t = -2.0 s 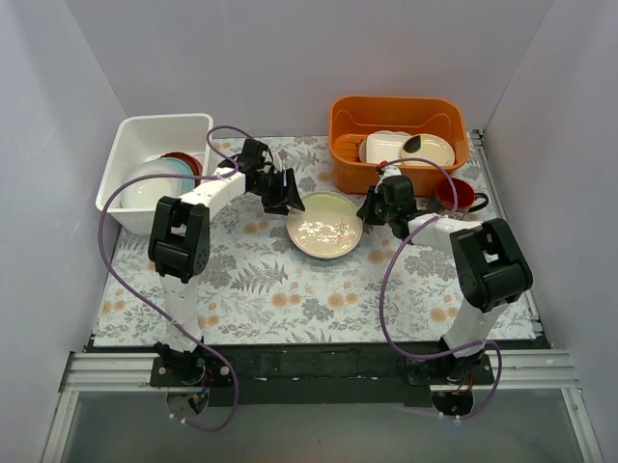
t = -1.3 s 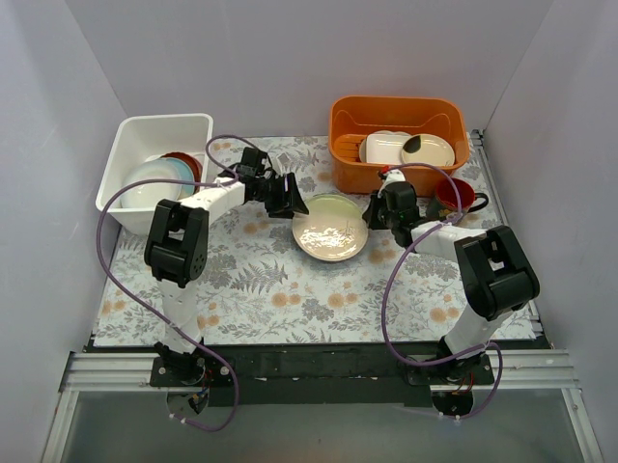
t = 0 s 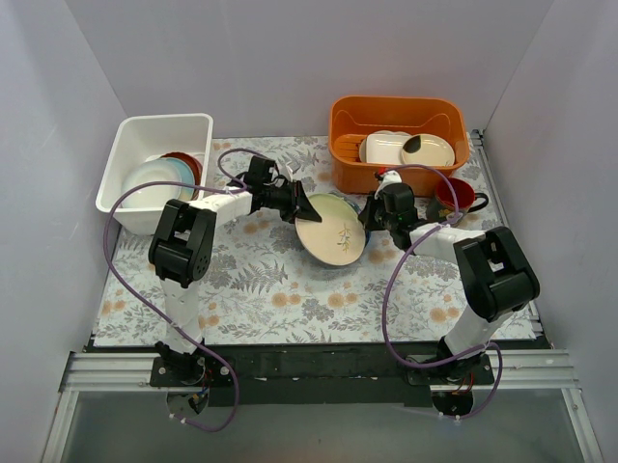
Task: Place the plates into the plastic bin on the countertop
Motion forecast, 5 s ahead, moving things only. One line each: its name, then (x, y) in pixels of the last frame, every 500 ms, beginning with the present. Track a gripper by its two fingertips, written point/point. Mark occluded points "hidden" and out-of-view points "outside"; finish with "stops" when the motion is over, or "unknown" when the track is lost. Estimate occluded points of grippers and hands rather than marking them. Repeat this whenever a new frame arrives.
cream and green plate with sprig pattern: (330, 230) (330, 229) (330, 227) (322, 220) (306, 204) (287, 186) (274, 179) (262, 168) (242, 164) (228, 160) (211, 158)
robot's left gripper: (320, 222)/(322, 220) (320, 221)/(323, 220) (320, 219)/(323, 217) (315, 212)/(317, 211) (296, 199)/(298, 197) (275, 181)/(277, 179) (260, 176)/(262, 174) (248, 165)/(249, 162) (227, 161)/(229, 159) (215, 160)/(216, 157) (197, 160)/(198, 157)
robot's right gripper: (358, 217)/(358, 217) (348, 219)/(359, 218) (343, 221)/(362, 220) (343, 219)/(363, 218) (343, 219)/(364, 217) (343, 221)/(363, 220) (342, 222)/(362, 221) (342, 227)/(362, 226) stops

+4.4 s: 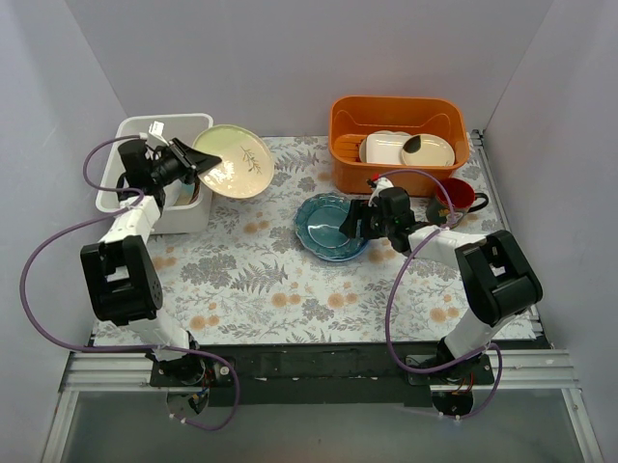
cream and green plate with sprig pattern: (233, 161) (216, 159) (198, 159) (179, 162) (170, 165) (167, 167) (156, 179) (156, 177) (163, 176) stops
robot's left gripper: (219, 160)/(220, 158) (201, 159)/(202, 156) (185, 162)/(185, 159) (166, 167)/(166, 164) (158, 169)/(158, 166) (154, 173)/(154, 170) (145, 185)/(145, 182) (145, 181)/(145, 178) (148, 183)/(152, 163) (148, 177)/(162, 150) (141, 182)/(160, 156)

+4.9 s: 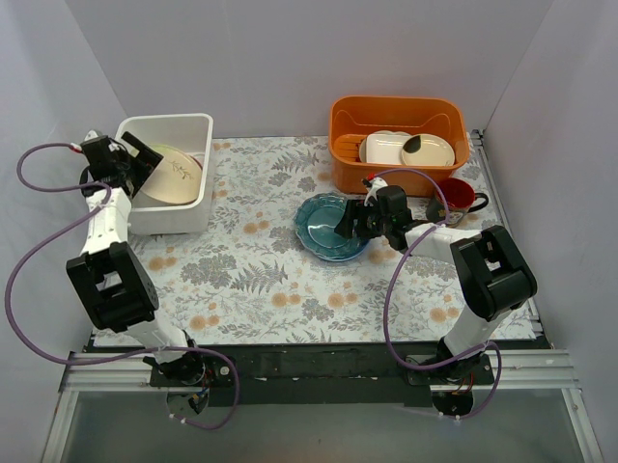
robot's left gripper: (142, 182)/(161, 156) (135, 178)/(163, 156) (129, 190)/(160, 172) (115, 183)/(147, 164) (130, 173)/(163, 155) (156, 166)/(190, 151) (194, 163)/(230, 154) (228, 169)/(264, 166) (248, 176)/(283, 175) (274, 191)/(303, 189) (287, 206)/(308, 203)
robot's right gripper: (336, 229)/(354, 228) (334, 228)/(352, 227) (332, 227)/(349, 226) (331, 227)/(349, 226) (331, 227)/(348, 226) (331, 227)/(348, 225) (332, 225)/(349, 224) (332, 227)/(350, 225) (333, 226)/(350, 225) (335, 223)/(353, 222) (347, 224)/(366, 224)

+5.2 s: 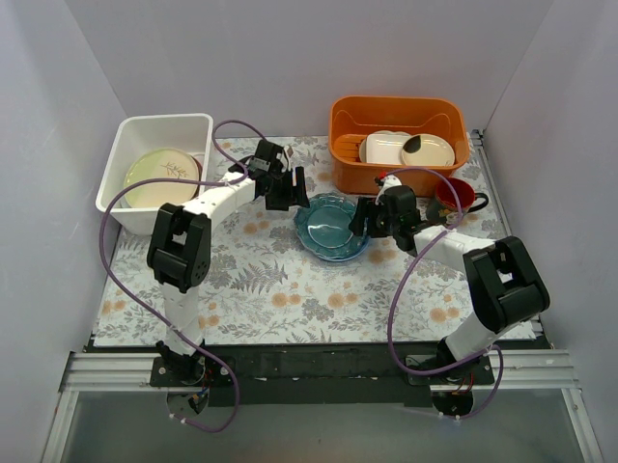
teal scalloped plate: (331, 226) (330, 226) (330, 228) (335, 231) (339, 233) (339, 234) (335, 230) (323, 218) (304, 200) (291, 183) (283, 174)
plain blue plate: (335, 231) (335, 231) (336, 231) (341, 233) (348, 233) stops
robot's left gripper: (289, 209)/(309, 206) (294, 215)/(309, 212) (299, 219)/(310, 215) (307, 225)/(317, 221) (314, 226)/(316, 225) (314, 226)/(316, 225) (312, 225)/(314, 224) (298, 209)/(300, 208) (274, 197)/(276, 196) (264, 180)/(266, 178) (255, 175)/(257, 173)

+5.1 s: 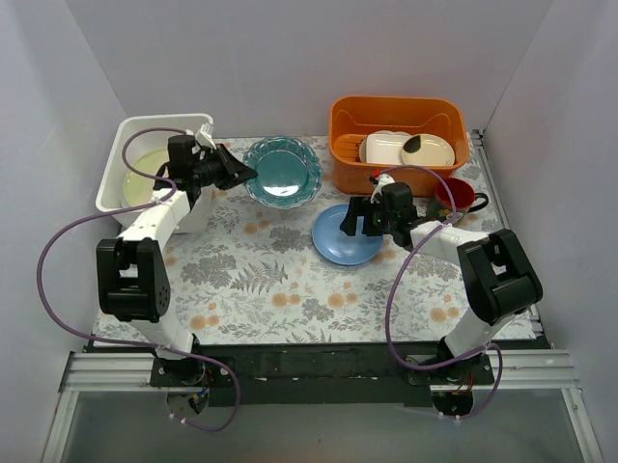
teal scalloped plate: (282, 173) (274, 169) (251, 160) (235, 159) (218, 157) (200, 157) (181, 161) (170, 164) (165, 168) (164, 172) (164, 175)
robot's left gripper: (255, 173)/(256, 172) (246, 171)/(248, 170) (225, 165)/(227, 164) (210, 167)/(211, 165) (193, 168)/(194, 166) (175, 170)/(176, 168) (160, 177)/(161, 175) (149, 183)/(149, 180) (146, 189)/(147, 186) (140, 191)/(142, 177) (131, 192)/(138, 162)

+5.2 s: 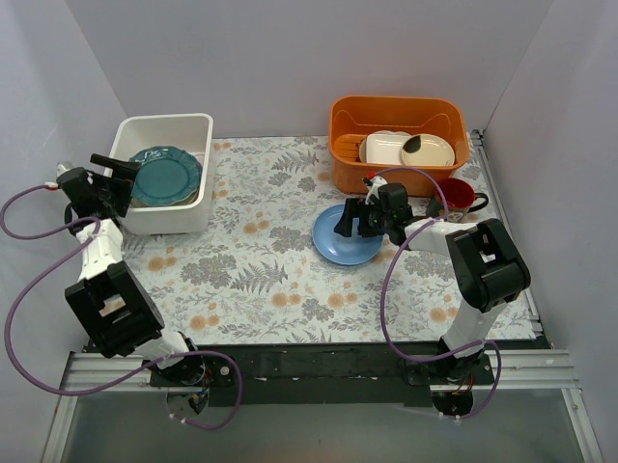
robot's left gripper: (129, 193)/(137, 163) (119, 188)/(133, 157) (124, 179)/(140, 150) (157, 165)/(179, 142) (192, 163)/(218, 145) (223, 170)/(250, 156) (245, 178)/(272, 167) (266, 192)/(293, 183) (284, 208)/(305, 201) (301, 218)/(317, 213) (308, 226)/(320, 222)
robot's right gripper: (335, 229)/(356, 228) (334, 229)/(356, 228) (334, 229)/(356, 228) (334, 229)/(356, 228) (334, 229)/(356, 228) (336, 227)/(358, 226) (338, 226)/(361, 225) (348, 227)/(372, 227) (356, 225)/(379, 226) (364, 222)/(388, 225) (365, 229)/(383, 231)

